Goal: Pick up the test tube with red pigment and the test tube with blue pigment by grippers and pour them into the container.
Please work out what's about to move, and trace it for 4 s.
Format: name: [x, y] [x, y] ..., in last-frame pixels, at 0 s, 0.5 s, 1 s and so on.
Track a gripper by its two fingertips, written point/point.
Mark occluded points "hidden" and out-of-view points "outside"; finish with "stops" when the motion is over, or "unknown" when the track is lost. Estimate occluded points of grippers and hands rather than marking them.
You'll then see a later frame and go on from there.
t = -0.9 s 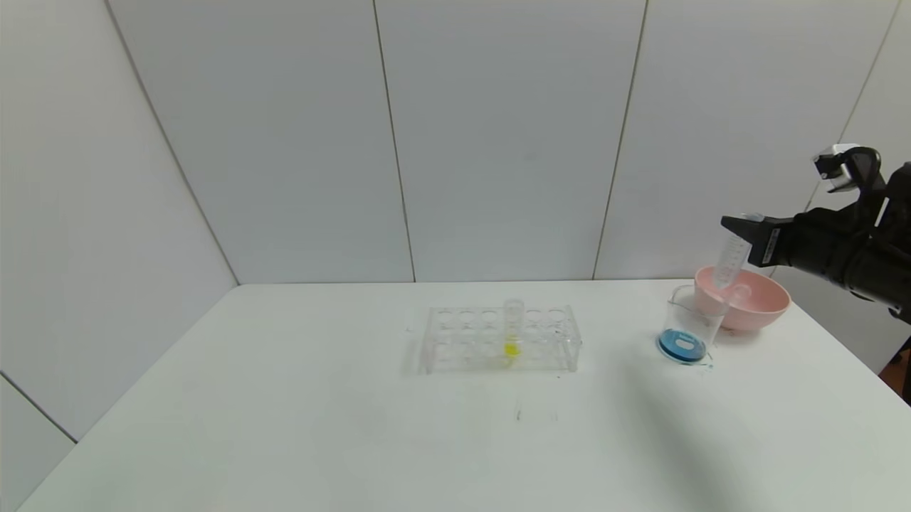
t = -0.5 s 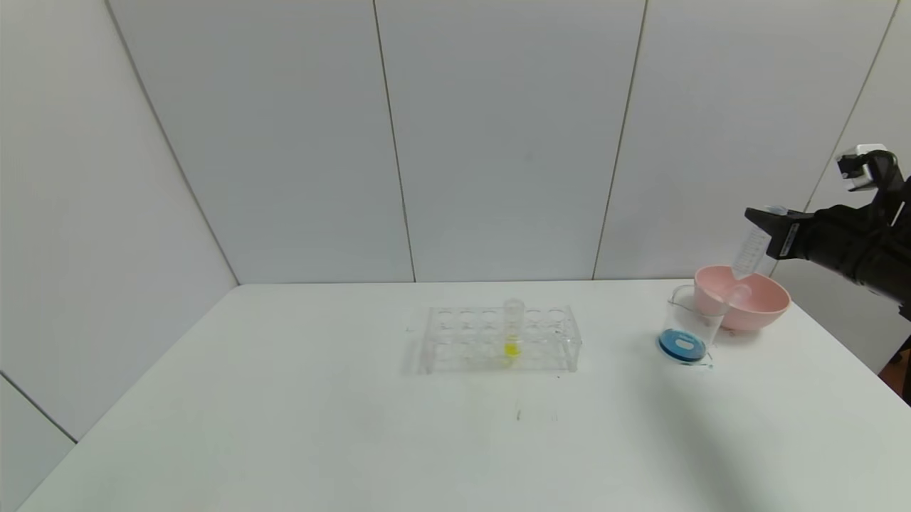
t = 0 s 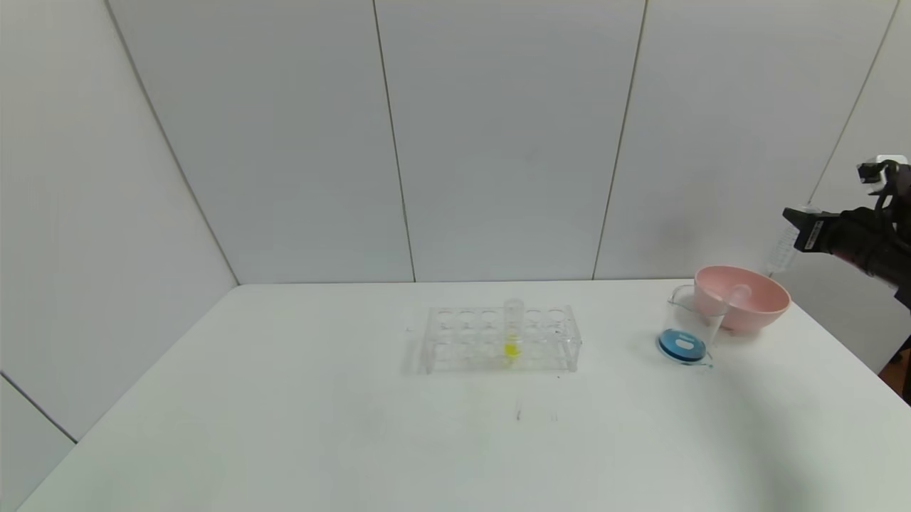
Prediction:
clear empty test tube: [787, 243] [780, 250] [765, 272] [752, 292] stops
robot's right gripper: [787, 212]/[803, 212] [782, 222]/[797, 223] [760, 214]/[790, 215] [715, 217]/[759, 217] [668, 208]/[720, 206] [778, 154]/[851, 153] outside outside outside

